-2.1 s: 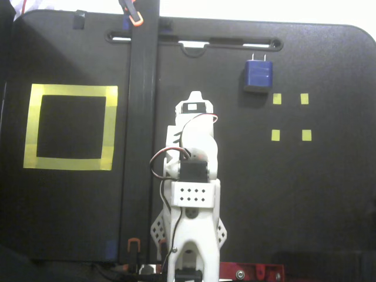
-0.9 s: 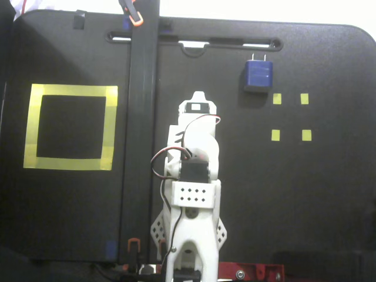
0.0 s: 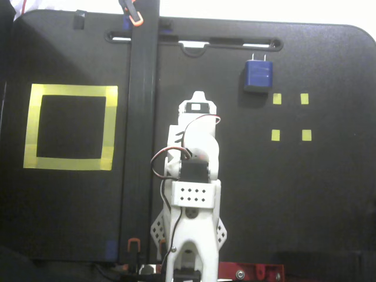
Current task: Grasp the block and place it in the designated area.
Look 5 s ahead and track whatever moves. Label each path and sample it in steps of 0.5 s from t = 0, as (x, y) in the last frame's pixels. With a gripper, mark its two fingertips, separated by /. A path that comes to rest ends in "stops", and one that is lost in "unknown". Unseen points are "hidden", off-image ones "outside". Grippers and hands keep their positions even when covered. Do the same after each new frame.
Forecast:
gripper: (199, 93)/(199, 93) (202, 55)/(202, 55) (204, 37)/(204, 37) (224, 41)/(224, 41) (264, 56)/(264, 56) (267, 50)/(267, 50) (279, 25)/(279, 25) (281, 42)/(281, 42) (276, 57)/(276, 57) (273, 60)/(273, 60) (276, 59)/(276, 59)

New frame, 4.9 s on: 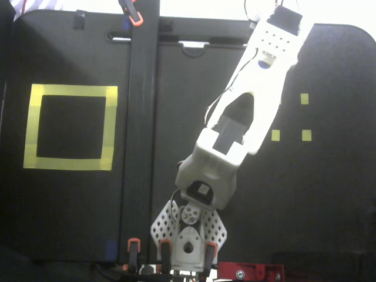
gripper: (276, 60)/(276, 60) (277, 57)/(277, 57) (272, 58)/(272, 58) (276, 57)/(247, 54) (276, 57)/(226, 55) (282, 69)/(233, 64) (283, 73)/(237, 67) (280, 79)/(235, 73) (278, 77)/(233, 72) (276, 77)/(232, 72) (274, 79)/(248, 76)

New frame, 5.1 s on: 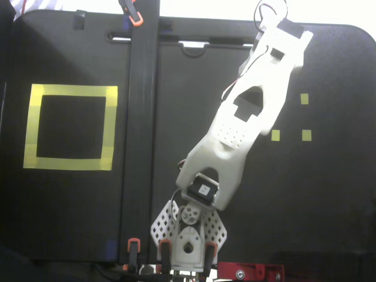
blue charger block: hidden hidden hidden hidden hidden (234, 94) hidden hidden hidden (86, 116) (82, 119)
gripper: (274, 79)/(248, 77) (274, 78)/(248, 76) (278, 71)/(251, 68) (278, 68)/(250, 64) (270, 75)/(241, 72) (249, 88)/(220, 85) (237, 85)/(208, 81) (181, 82)/(152, 78) (123, 104)/(93, 100) (106, 116)/(76, 112) (101, 118)/(72, 115)

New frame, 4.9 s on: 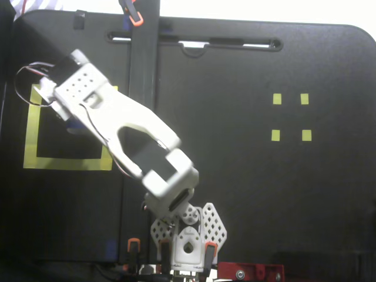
gripper: (100, 117)/(71, 114) (98, 124)/(71, 121) (97, 123)/(70, 120) (101, 126)/(54, 123) (98, 122)/(49, 118) (99, 111)/(44, 106) (103, 113)/(48, 107) (104, 110)/(95, 109) (99, 106)/(99, 106) (98, 105)/(98, 105) (118, 88)/(118, 88)

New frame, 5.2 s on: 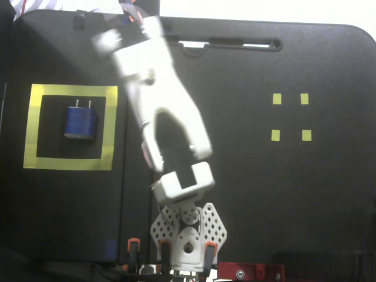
gripper: (146, 75)/(146, 75) (213, 68)/(213, 68) (218, 46)/(218, 46) (210, 29)/(210, 29) (197, 54)/(197, 54) (195, 85)/(195, 85) (194, 94)/(194, 94) stops

